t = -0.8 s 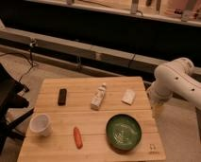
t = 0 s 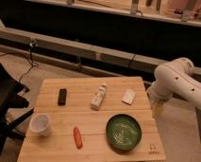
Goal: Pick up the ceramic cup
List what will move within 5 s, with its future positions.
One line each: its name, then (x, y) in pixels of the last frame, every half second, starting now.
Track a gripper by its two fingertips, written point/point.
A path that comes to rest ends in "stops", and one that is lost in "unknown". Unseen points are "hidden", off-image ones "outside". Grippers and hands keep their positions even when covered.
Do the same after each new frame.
robot's right gripper: (155, 118)/(149, 95) (155, 118)/(149, 95) (155, 118)/(149, 95) (152, 118)/(147, 95) (152, 118)/(146, 95) (150, 118)/(144, 95) (147, 117)/(142, 94) (144, 117)/(139, 94) (139, 117)/(132, 94) (135, 117)/(126, 94) (127, 116)/(115, 94)

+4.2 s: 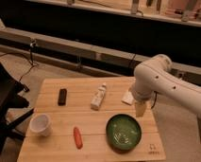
robot's right gripper: (137, 116)/(129, 93) (131, 117)/(120, 94) (126, 116)/(112, 95) (117, 116)/(100, 96) (109, 115)/(90, 97) (106, 115)/(86, 98) (98, 115)/(76, 101) (92, 115)/(69, 104) (88, 115)/(63, 107) (84, 116)/(59, 110) (82, 117)/(56, 113)

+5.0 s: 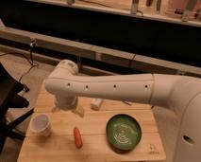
robot's right gripper: (82, 117)/(56, 113) (80, 118)/(54, 115) (78, 119)/(52, 117) (77, 119)/(51, 119) (76, 119)/(50, 120) (75, 119)/(49, 122) (74, 120)/(47, 123) (73, 120)/(46, 124) (72, 120)/(45, 126) (71, 121)/(45, 127) (71, 122)/(45, 128)

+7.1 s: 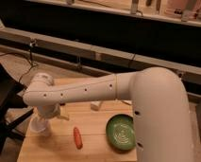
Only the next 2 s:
robot's right gripper: (67, 121)/(42, 125) (67, 121)/(42, 124) (66, 123)/(42, 126) (65, 126)/(41, 129) (65, 126)/(42, 129)

